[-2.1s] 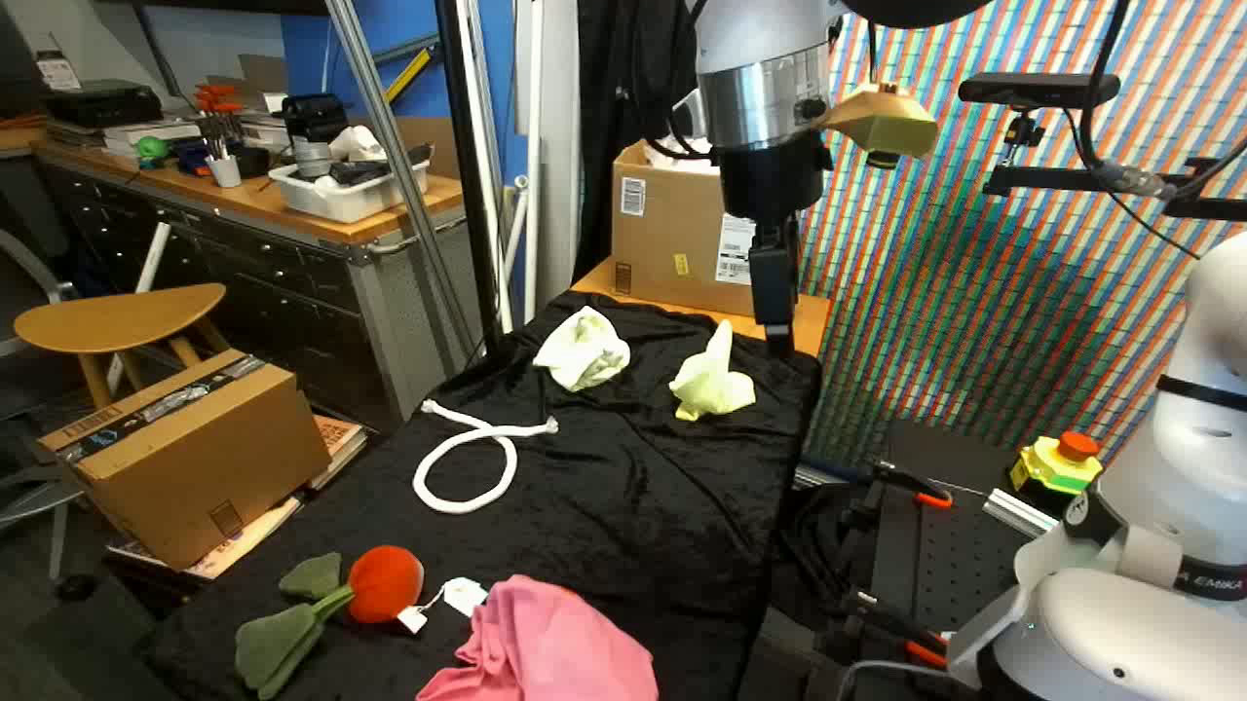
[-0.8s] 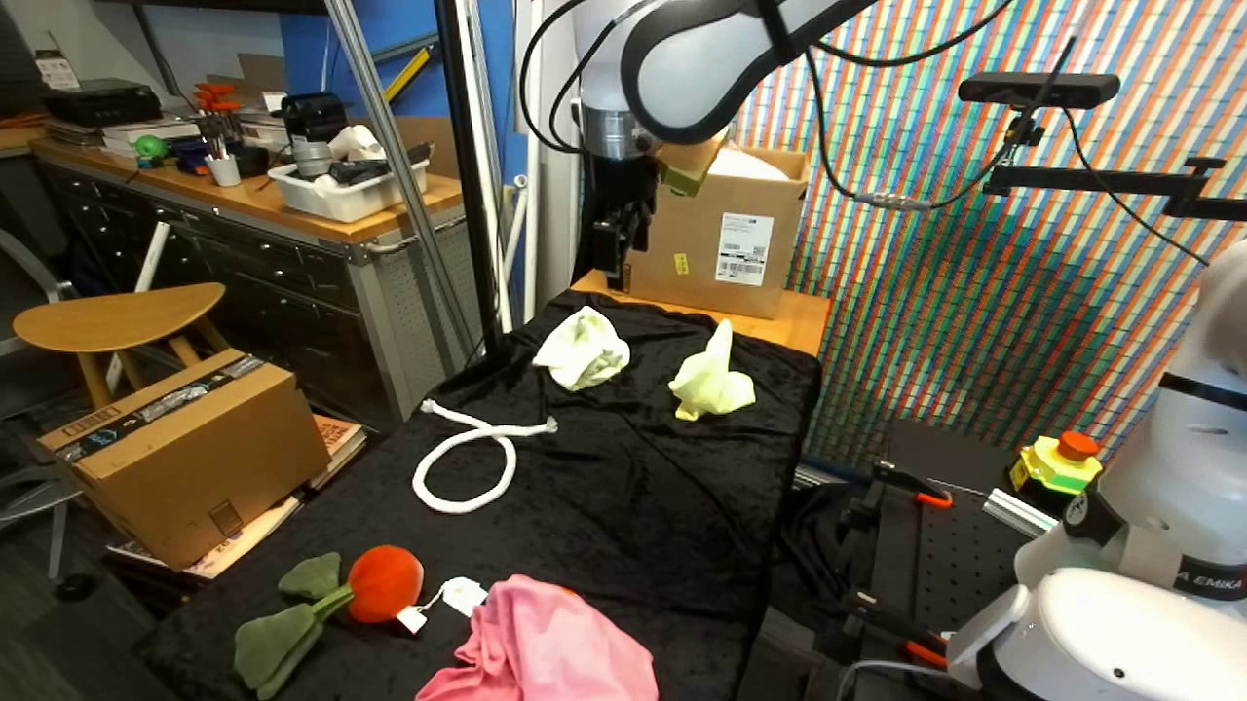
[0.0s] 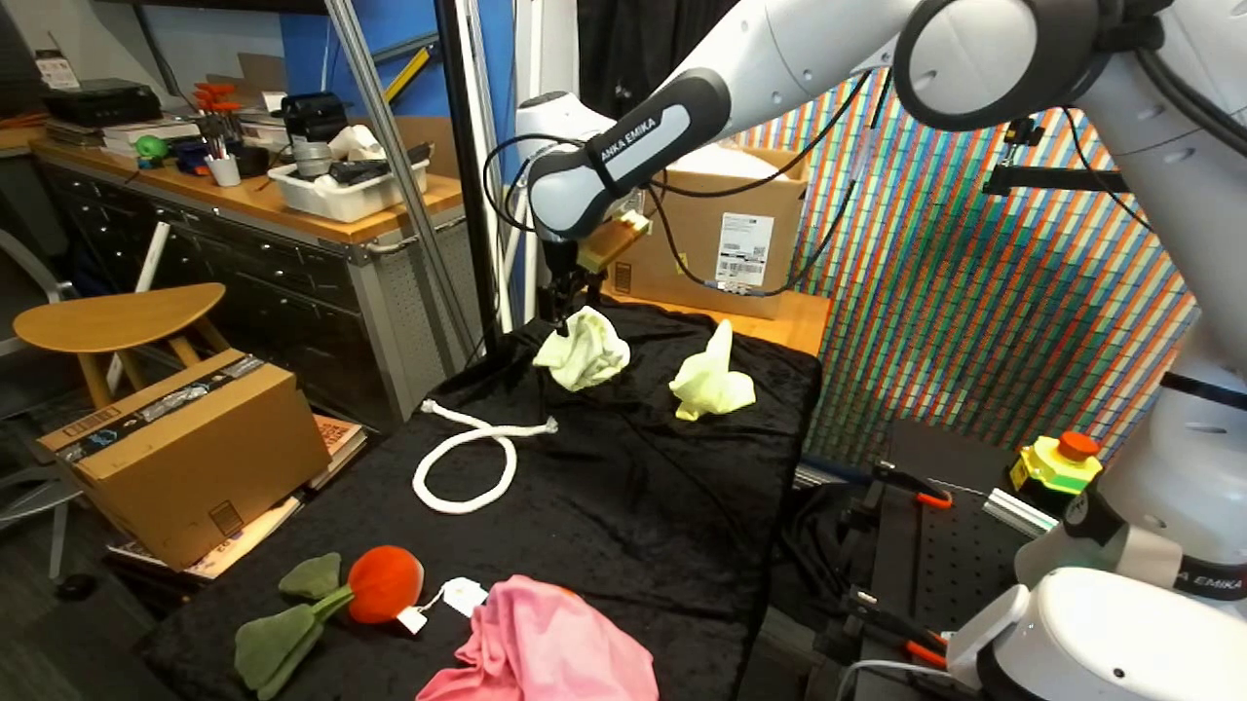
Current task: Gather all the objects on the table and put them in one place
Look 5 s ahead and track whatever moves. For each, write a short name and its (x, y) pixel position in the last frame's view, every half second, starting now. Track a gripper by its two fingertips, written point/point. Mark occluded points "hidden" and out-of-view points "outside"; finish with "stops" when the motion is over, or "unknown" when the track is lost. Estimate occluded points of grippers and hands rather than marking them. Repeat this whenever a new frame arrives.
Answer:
pale green cloth: (583, 350) (583, 350) (583, 351) (583, 353) (583, 346) (577, 325) (572, 304) (594, 309) (628, 332) (675, 367) (698, 394)
gripper: (595, 305)/(567, 333) (605, 316)/(573, 341) (612, 331)/(580, 356) (609, 348)/(595, 359) (588, 344)/(585, 346) (563, 299)/(560, 301) (580, 275)/(577, 277) (611, 278)/(607, 280) (647, 301)/(643, 303) (711, 342)/(707, 343) (721, 383)/(716, 383)

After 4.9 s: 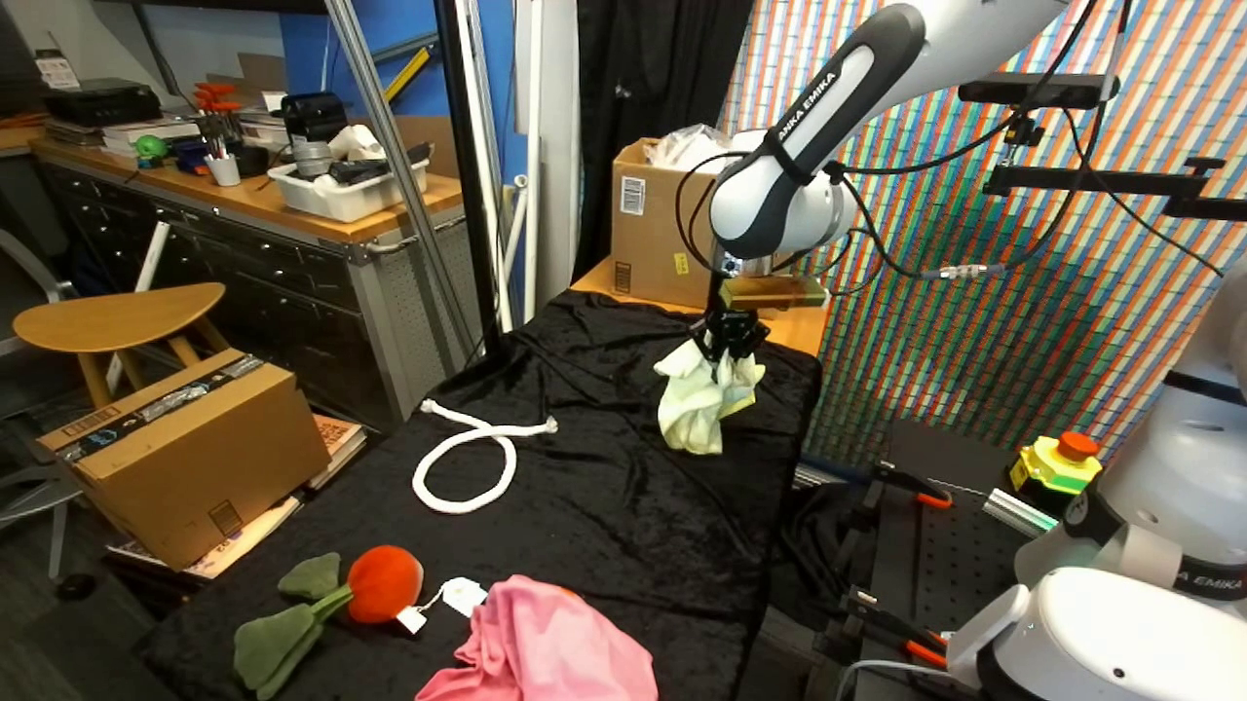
gripper: (723, 379)/(718, 380) (716, 392)/(706, 391) (734, 386)/(695, 384) (737, 336)/(683, 343) (682, 281)/(627, 298) (611, 278)/(566, 307) (571, 298)/(544, 333) (559, 332)/(543, 368) (543, 354)/(528, 390) (543, 378)/(528, 413) (546, 396)/(532, 430)

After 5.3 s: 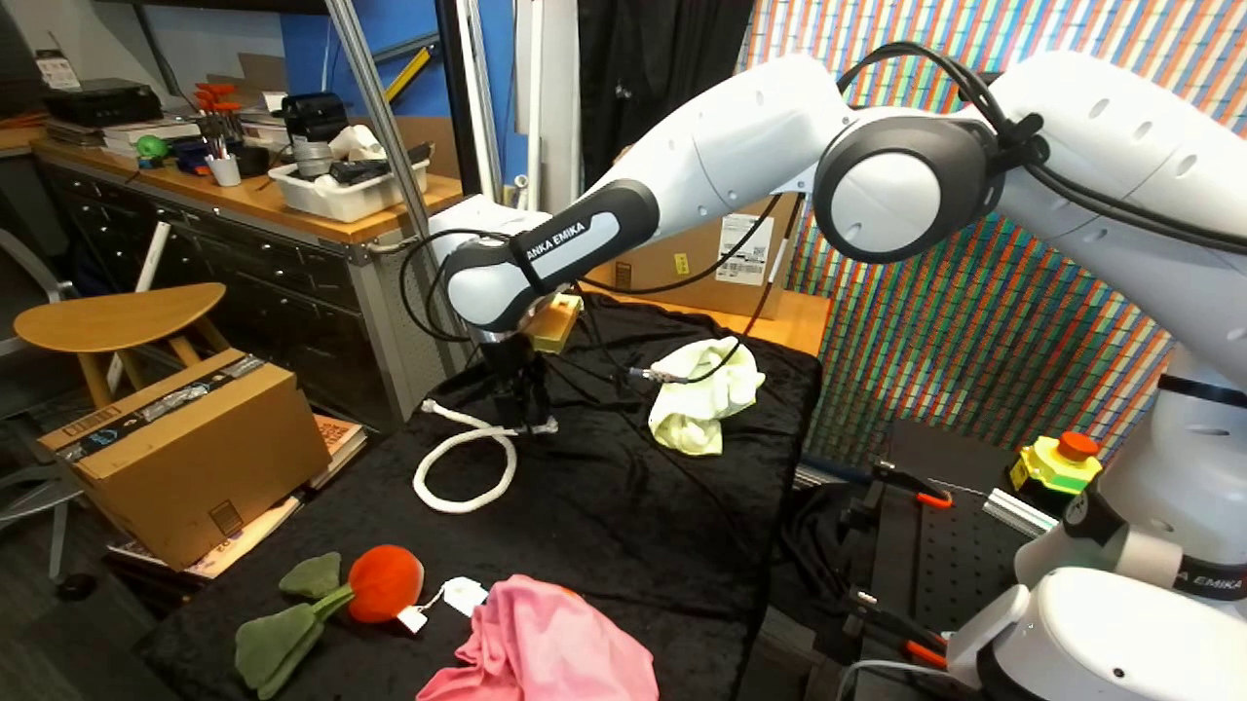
white rope: (475, 456) (475, 456) (475, 456) (475, 456) (475, 456) (474, 448) (472, 439) (477, 417) (484, 392) (490, 366) (541, 338)
gripper: (546, 404)/(533, 438) (548, 408)/(534, 442) (545, 410)/(532, 444) (550, 410)/(537, 443) (551, 422)/(543, 440) (542, 422)/(540, 426) (530, 394)/(528, 398) (521, 336)/(518, 339) (529, 296)/(526, 298) (575, 278)/(571, 280) (644, 246)/(639, 247)

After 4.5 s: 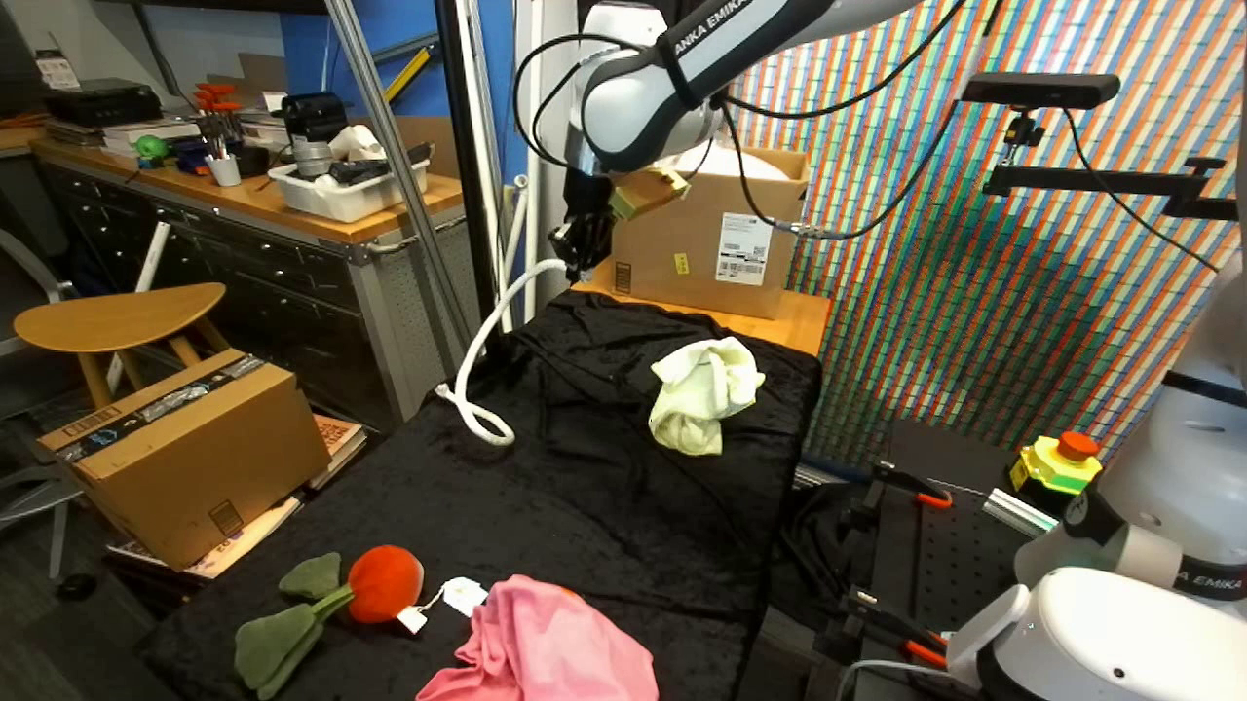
white rope: (491, 364) (544, 336) (590, 299) (637, 259) (694, 247) (718, 253) (724, 267) (718, 300) (705, 332) (690, 365) (683, 388)
gripper: (579, 276)/(575, 278) (649, 242)/(644, 244) (690, 172)/(684, 172) (727, 122)/(720, 121) (778, 111)/(771, 109) (807, 115)/(800, 112) (809, 141)/(802, 141) (795, 207)/(789, 209) (762, 263)/(757, 267) (698, 325)/(696, 330) (669, 367)/(667, 372)

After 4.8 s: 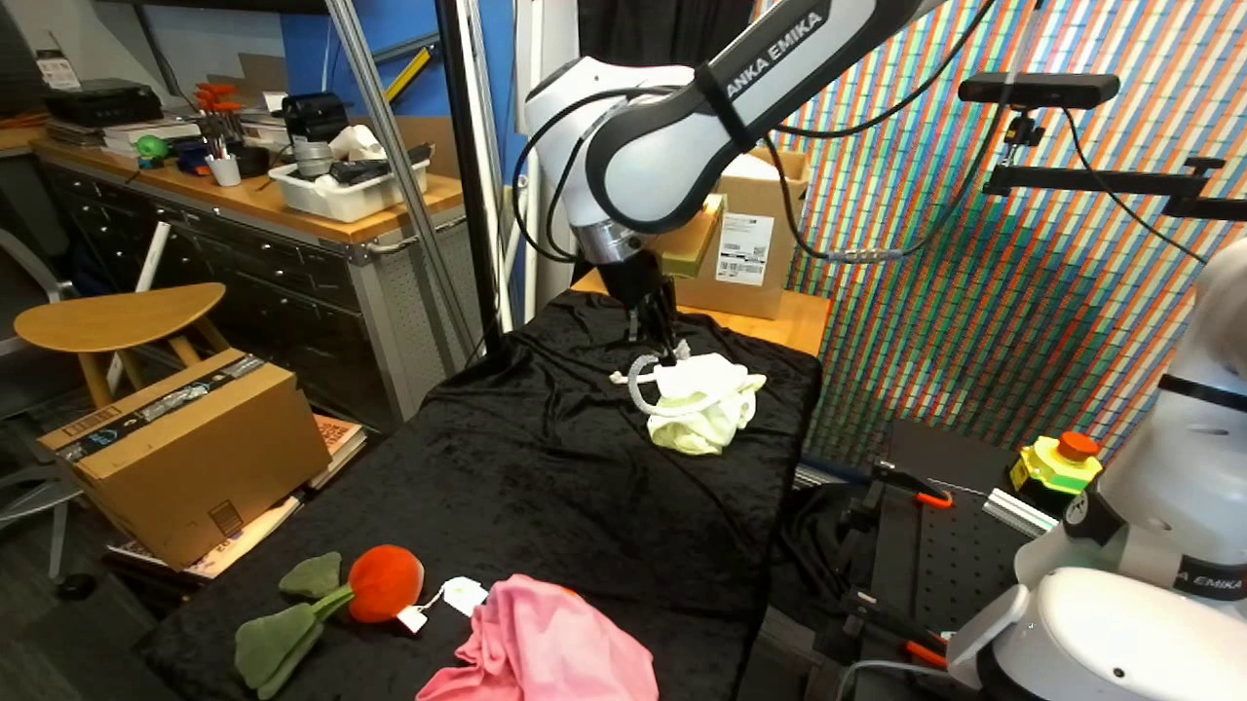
gripper: (672, 356)/(671, 361) (674, 373)/(672, 377) (688, 369)/(685, 372) (699, 362)/(690, 368) (703, 346)/(671, 366) (658, 318)/(623, 353) (577, 334)/(550, 386) (505, 399)/(480, 459) (438, 482)/(407, 550) (411, 541)/(368, 614) (403, 568)/(358, 644)

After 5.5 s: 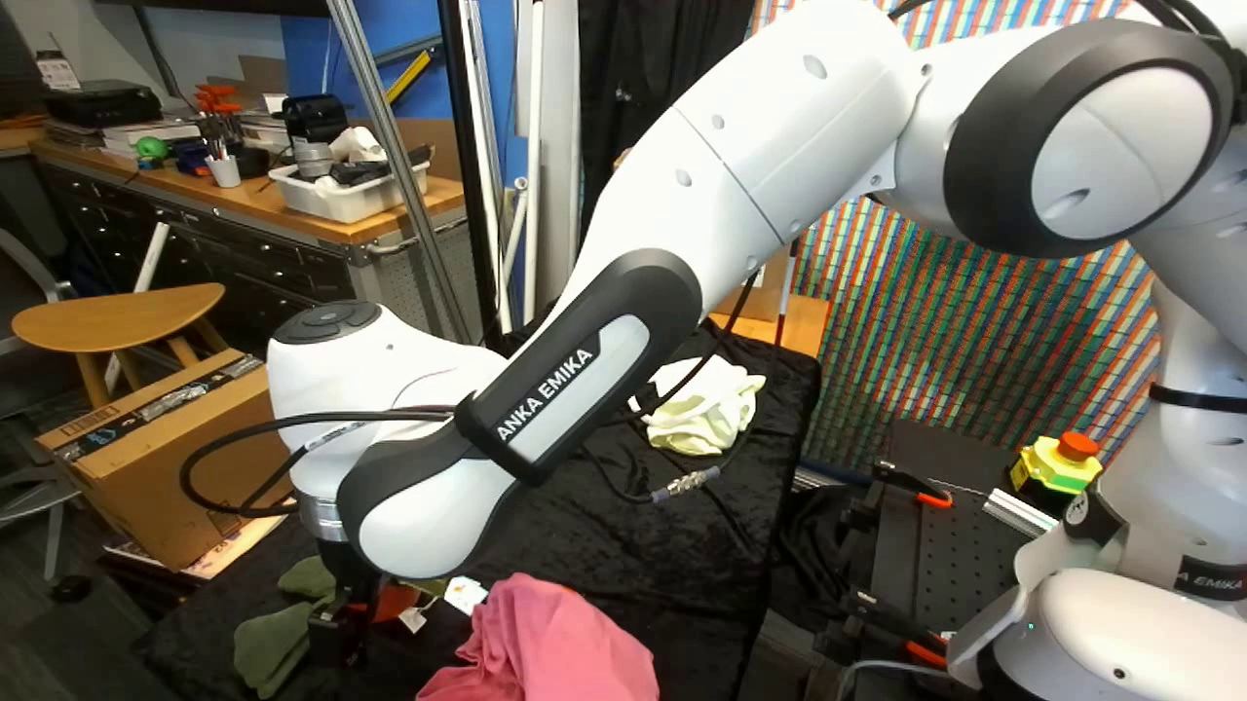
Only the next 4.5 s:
red plush radish with green leaves: (333, 609) (329, 606) (332, 599) (337, 594) (339, 587) (357, 540) (417, 451) (501, 387) (564, 387) (628, 386)
gripper: (402, 581)/(359, 658) (395, 559)/(349, 633) (400, 540)/(353, 611) (407, 537)/(361, 599) (394, 548)/(376, 572) (394, 520)/(387, 528) (446, 420)/(439, 426) (543, 363)/(537, 367) (619, 370)/(613, 374) (673, 371)/(667, 374)

